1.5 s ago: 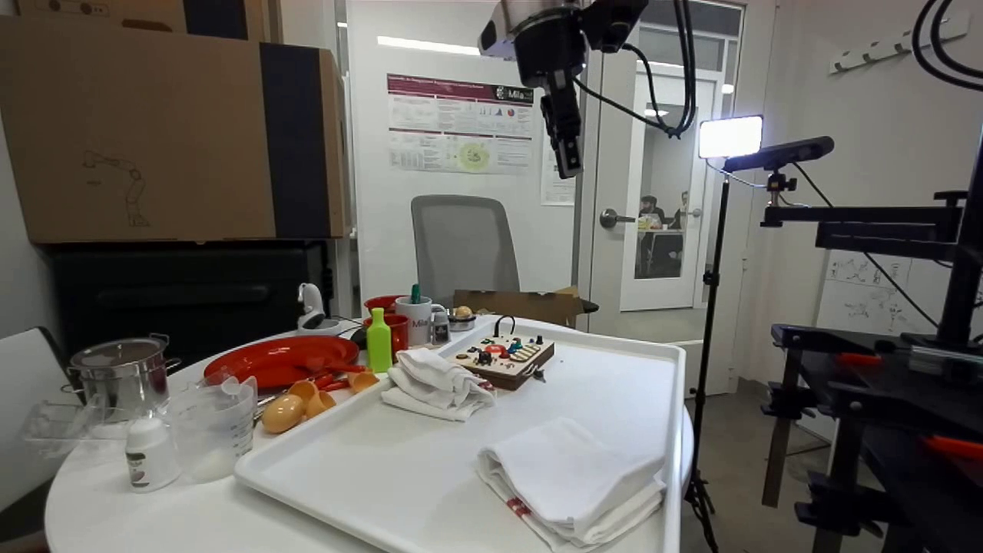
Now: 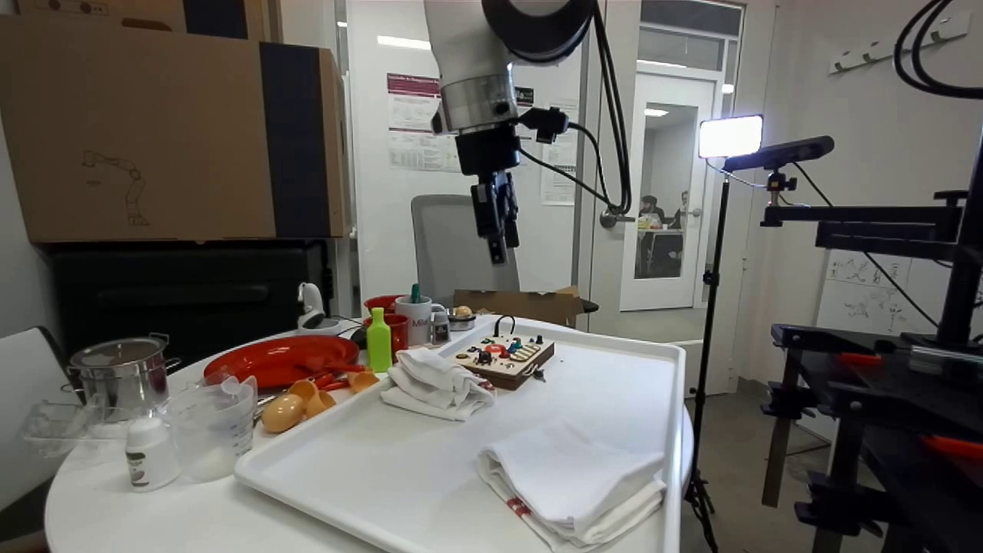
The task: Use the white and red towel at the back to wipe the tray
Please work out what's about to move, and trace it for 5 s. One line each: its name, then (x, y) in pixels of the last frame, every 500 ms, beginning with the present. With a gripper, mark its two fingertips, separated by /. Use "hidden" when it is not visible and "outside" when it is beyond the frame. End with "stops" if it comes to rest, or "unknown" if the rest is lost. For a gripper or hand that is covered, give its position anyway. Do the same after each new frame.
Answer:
gripper: (510, 248)/(500, 267) (492, 283)/(470, 309) (490, 301)/(467, 329) (485, 312)/(462, 340) (475, 346)/(451, 373) (453, 350)/(428, 375) (451, 369)/(428, 398) (451, 378)/(429, 407) (451, 390)/(437, 409) (446, 404)/(443, 408) (447, 414)/(447, 414)

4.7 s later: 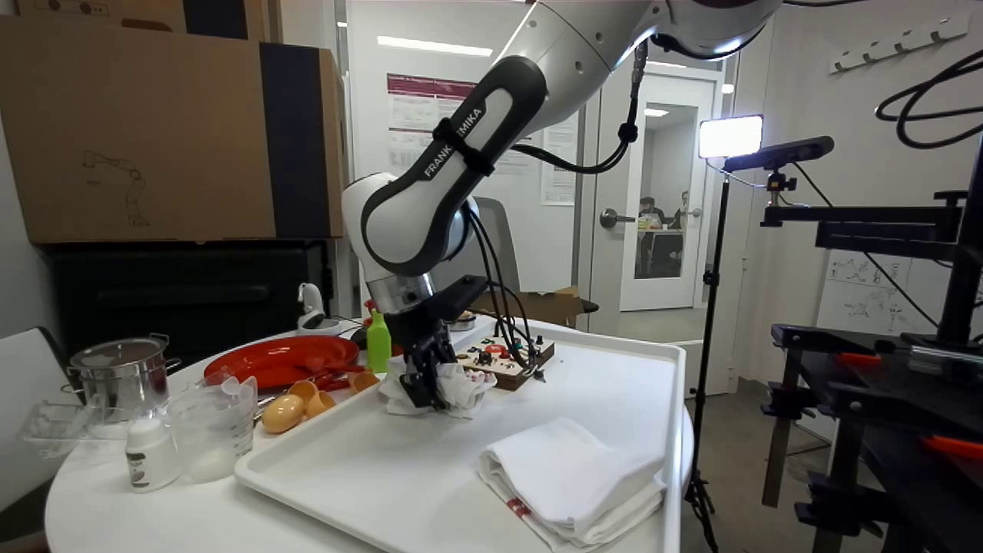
crumpled white and red towel: (435, 386) (435, 386) (445, 387) (480, 393) (466, 395) (448, 396) (419, 415) (396, 431) (369, 446) (384, 440) (415, 415)
gripper: (447, 410)/(446, 413) (447, 414)/(447, 414) (458, 416)/(458, 416) (488, 422)/(488, 422) (501, 424)/(501, 424) (464, 422)/(464, 422) (435, 442)/(435, 442) (415, 456)/(415, 456) (397, 476)/(397, 476) (412, 469)/(412, 469) (437, 442)/(437, 442)

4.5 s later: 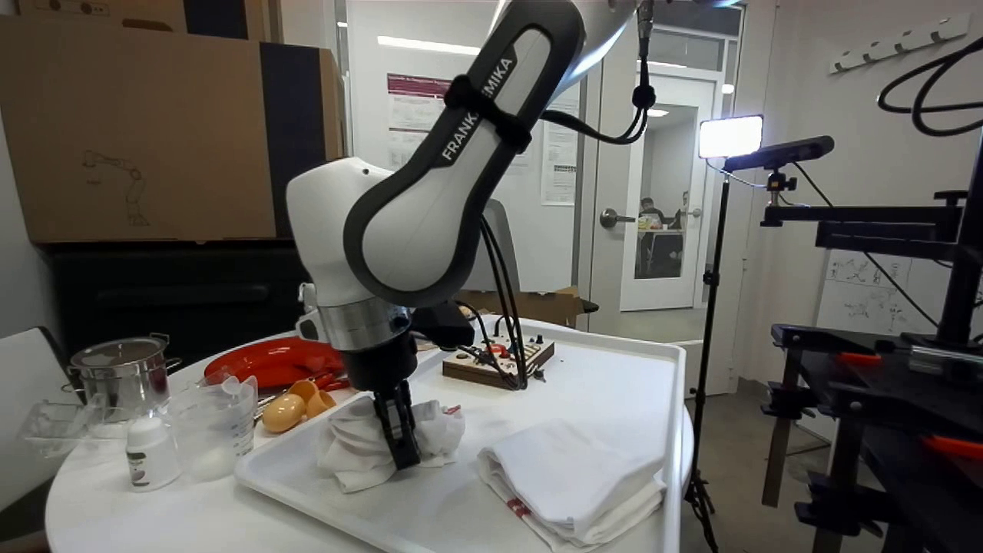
crumpled white and red towel: (386, 439) (417, 413) (430, 405) (442, 398) (420, 416) (396, 435) (388, 437) (423, 408) (445, 397) (472, 393) (502, 393)
gripper: (413, 467)/(413, 467) (439, 440)/(439, 440) (467, 418)/(467, 418) (459, 424)/(459, 424) (421, 449)/(421, 449) (397, 479)/(397, 479) (413, 465)/(413, 465) (446, 432)/(446, 432) (457, 427)/(457, 427) (486, 422)/(486, 422) (521, 423)/(521, 423)

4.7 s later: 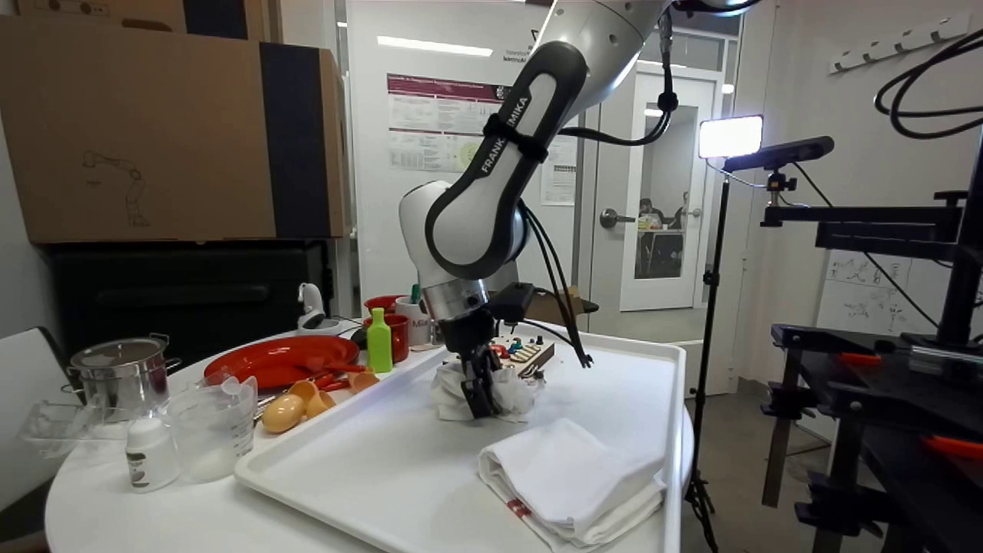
crumpled white and red towel: (482, 392) (513, 394) (543, 396) (553, 393) (547, 391) (515, 397) (478, 406) (427, 413) (398, 429) (388, 435) (379, 441)
gripper: (498, 421)/(498, 421) (530, 425)/(530, 425) (559, 425)/(559, 425) (569, 420)/(569, 420) (563, 419)/(563, 419) (528, 428)/(528, 428) (494, 437)/(494, 437) (446, 439)/(446, 439) (422, 454)/(422, 454) (387, 462)/(387, 462) (401, 469)/(401, 469)

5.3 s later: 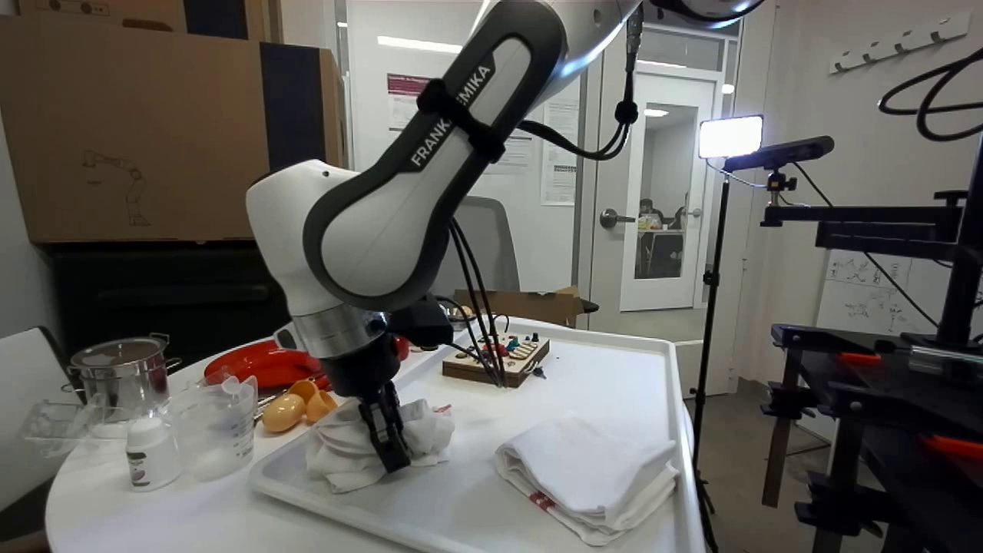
crumpled white and red towel: (376, 444) (400, 421) (434, 398) (446, 388) (418, 409) (398, 428) (390, 433) (371, 438) stops
gripper: (407, 466)/(407, 466) (427, 444)/(427, 444) (465, 412)/(465, 412) (468, 409)/(468, 409) (432, 436)/(432, 436) (430, 457)/(430, 457) (412, 458)/(412, 458) (391, 471)/(391, 471) (385, 457)/(378, 472) (392, 426)/(368, 467) (389, 396)/(356, 435)

